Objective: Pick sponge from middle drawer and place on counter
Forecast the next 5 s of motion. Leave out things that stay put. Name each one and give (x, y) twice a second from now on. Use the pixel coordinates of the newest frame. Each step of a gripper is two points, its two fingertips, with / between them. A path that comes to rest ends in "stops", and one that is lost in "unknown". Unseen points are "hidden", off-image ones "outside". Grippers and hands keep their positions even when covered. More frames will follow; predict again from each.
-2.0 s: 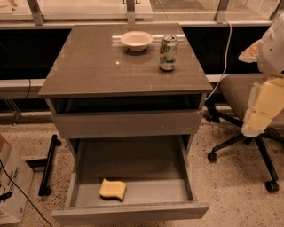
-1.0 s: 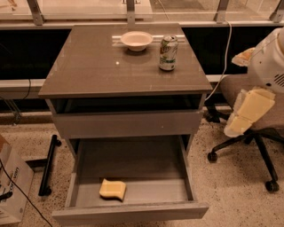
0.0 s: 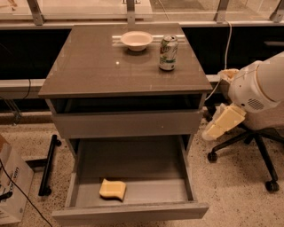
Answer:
robot gripper: (206, 137)/(219, 74) (180, 146)/(194, 89) (165, 154)/(179, 101) (157, 162)/(169, 112) (148, 169)/(159, 122) (141, 173)/(154, 130) (131, 180)/(147, 143) (121, 184)/(137, 151) (113, 189)/(129, 158) (109, 192)/(126, 163) (106, 196)/(124, 168)

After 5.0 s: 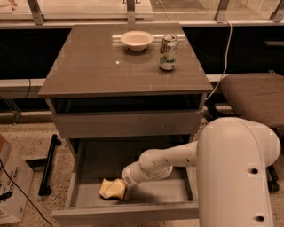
yellow sponge: (113, 190) (113, 190) (113, 190) (110, 191) (109, 190) (110, 182) (115, 169) (132, 142) (150, 111) (156, 76) (162, 53)
robot gripper: (106, 196)/(124, 168) (107, 195)/(123, 173) (111, 191)/(120, 179) (114, 189)/(118, 182) (114, 186)/(117, 182) (117, 177)/(118, 173) (122, 164)/(123, 160) (139, 135)/(140, 130) (157, 102)/(158, 96) (162, 65)/(164, 59) (169, 42)/(170, 36)

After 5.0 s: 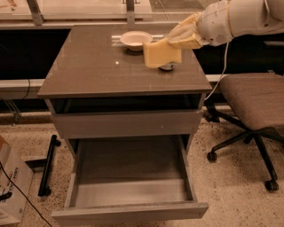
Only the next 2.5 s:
yellow sponge: (162, 53) (156, 53) (140, 53) (122, 57) (119, 61) (123, 65)
robot gripper: (169, 42)/(170, 36) (163, 43)/(163, 37) (146, 45)/(147, 39) (128, 49)/(129, 44) (121, 56)/(122, 43) (121, 64)/(122, 40)

